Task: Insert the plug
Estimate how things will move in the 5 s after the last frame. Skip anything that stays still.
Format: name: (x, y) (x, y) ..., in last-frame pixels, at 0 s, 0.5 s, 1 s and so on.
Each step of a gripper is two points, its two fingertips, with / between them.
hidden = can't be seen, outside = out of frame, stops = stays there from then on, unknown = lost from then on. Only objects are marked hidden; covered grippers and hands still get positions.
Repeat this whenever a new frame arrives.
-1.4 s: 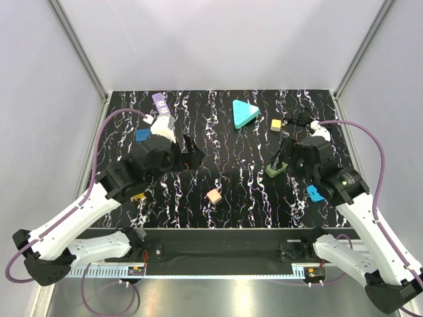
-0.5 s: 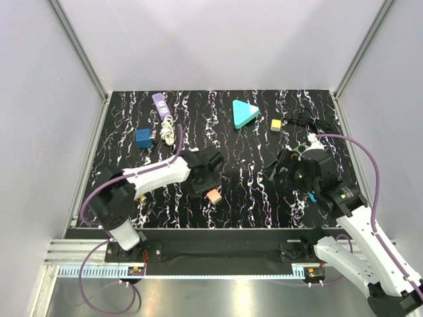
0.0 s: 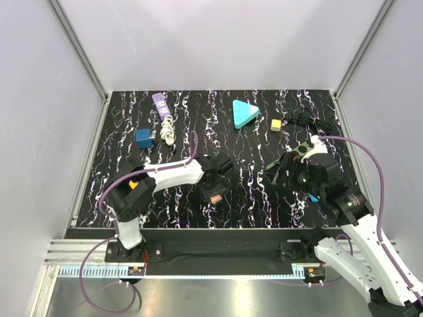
pink plug: (215, 196) (216, 195) (217, 194) (217, 194) (221, 197) (223, 199) (274, 154) (300, 141) (304, 141) stops
robot's left gripper: (211, 199)/(220, 195) (208, 191)/(218, 192) (209, 190)/(216, 197) (213, 193)/(219, 201) (216, 195)/(221, 204) (212, 189)/(224, 209) (195, 168)/(214, 185) (184, 170)/(204, 185) stops
robot's right gripper: (266, 172)/(285, 177) (256, 179)/(273, 181) (236, 176)/(243, 177) (219, 190)/(227, 191) (216, 196)/(219, 196) (217, 197)/(221, 197) (272, 150)/(278, 153) (302, 137)/(307, 140) (305, 139)/(310, 142) stops

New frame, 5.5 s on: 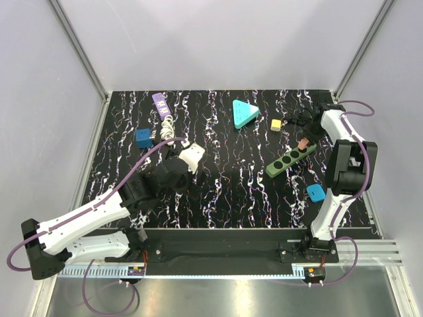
small yellow plug: (276, 125) (276, 125) (276, 125) (276, 125) (276, 125) (276, 125) (276, 125) (276, 125) (277, 126) (235, 141) (218, 148)
robot's left gripper: (181, 168)/(202, 183) (181, 168)/(202, 183) (181, 168)/(202, 183) (181, 168)/(202, 183) (180, 168)/(201, 182) (179, 167)/(200, 181) (179, 167)/(200, 181) (176, 165)/(198, 179) (178, 166)/(200, 179) (184, 160)/(205, 168) (202, 156)/(218, 163)
robot's right gripper: (304, 141)/(308, 145) (303, 142)/(307, 146) (302, 143)/(306, 147) (301, 144)/(305, 148) (300, 142)/(309, 149) (299, 134)/(315, 144) (281, 118)/(296, 125) (270, 120)/(284, 125) (274, 127)/(282, 129) (230, 143)/(239, 146) (208, 158)/(214, 163)

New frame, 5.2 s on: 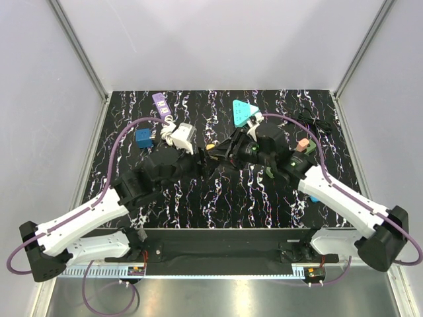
small yellow plug: (212, 151) (210, 150) (209, 167) (212, 187) (228, 178) (273, 154) (289, 155) stops
robot's left gripper: (204, 156)/(219, 161) (209, 156)/(215, 158) (206, 176)/(210, 180) (214, 193)/(216, 198) (205, 177)/(218, 192) (179, 168)/(201, 180) (171, 168)/(193, 180) stops
robot's right gripper: (208, 153)/(213, 159) (205, 152)/(210, 158) (209, 168)/(218, 166) (215, 188)/(215, 184) (225, 167)/(229, 166) (275, 151)/(281, 155) (290, 151)/(296, 155) (289, 149)/(294, 153) (289, 151)/(294, 155) stops

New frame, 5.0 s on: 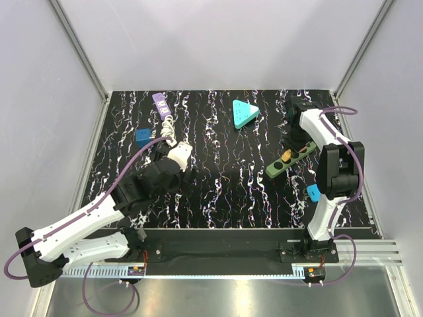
robot's left gripper: (170, 168)/(192, 180) (170, 168)/(192, 180) (170, 168)/(192, 180) (170, 168)/(192, 180) (170, 168)/(192, 180) (172, 170)/(194, 182) (192, 165)/(214, 176) (193, 162)/(214, 170) (182, 164)/(203, 174) (176, 165)/(198, 176) (176, 165)/(198, 176)
robot's right gripper: (288, 153)/(293, 157) (288, 154)/(293, 158) (286, 153)/(291, 157) (287, 154)/(291, 158) (286, 153)/(290, 158) (287, 154)/(291, 159) (286, 155)/(290, 159) (285, 157)/(289, 161) (282, 159)/(292, 167) (282, 148)/(297, 157) (277, 155)/(290, 164)

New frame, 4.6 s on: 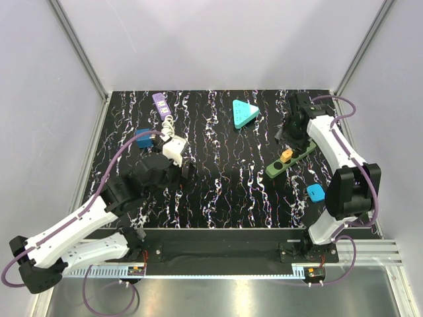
large yellow cube adapter: hidden hidden hidden hidden hidden hidden (134, 189) (134, 189) (136, 190) (138, 191) (151, 185)
robot's left gripper: (176, 165)/(198, 176) (176, 165)/(198, 176) (176, 165)/(198, 176) (176, 167)/(198, 178) (176, 167)/(198, 178) (180, 169)/(201, 177) (173, 163)/(194, 164) (124, 185)/(138, 166) (122, 189)/(135, 171) (121, 193)/(134, 174) (133, 192)/(148, 177)
robot's right gripper: (279, 145)/(293, 153) (287, 162)/(299, 171) (308, 186)/(320, 198) (309, 185)/(321, 198) (311, 188)/(319, 196) (291, 187)/(294, 190) (264, 186)/(270, 190) (248, 176)/(265, 184) (245, 173)/(261, 180) stops

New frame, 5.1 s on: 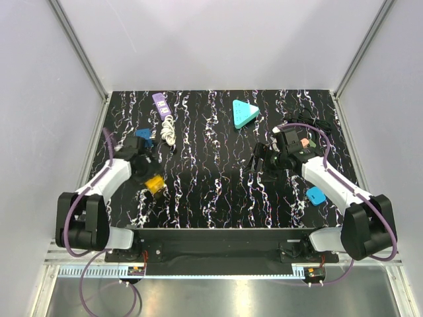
large yellow cube adapter: (154, 183) (182, 168) (189, 169) (195, 171) (197, 171) (196, 171) (195, 172) (194, 172) (201, 187) (210, 201) (209, 205)
robot's left gripper: (146, 186)/(162, 175) (165, 162)/(185, 159) (171, 157)/(190, 161) (186, 166)/(190, 167) (178, 159)/(193, 160) (161, 160)/(175, 154) (158, 160)/(172, 154) (157, 159)/(172, 154) (176, 156)/(188, 162) (181, 175)/(183, 204) (191, 181)/(188, 211)
robot's right gripper: (244, 172)/(261, 179) (245, 171)/(261, 177) (246, 172)/(262, 178) (246, 171)/(262, 176) (234, 162)/(251, 162) (198, 171)/(213, 162) (191, 177)/(204, 165) (194, 177)/(202, 169) (198, 190)/(205, 182) (218, 212)/(216, 206) (215, 209)/(211, 206)

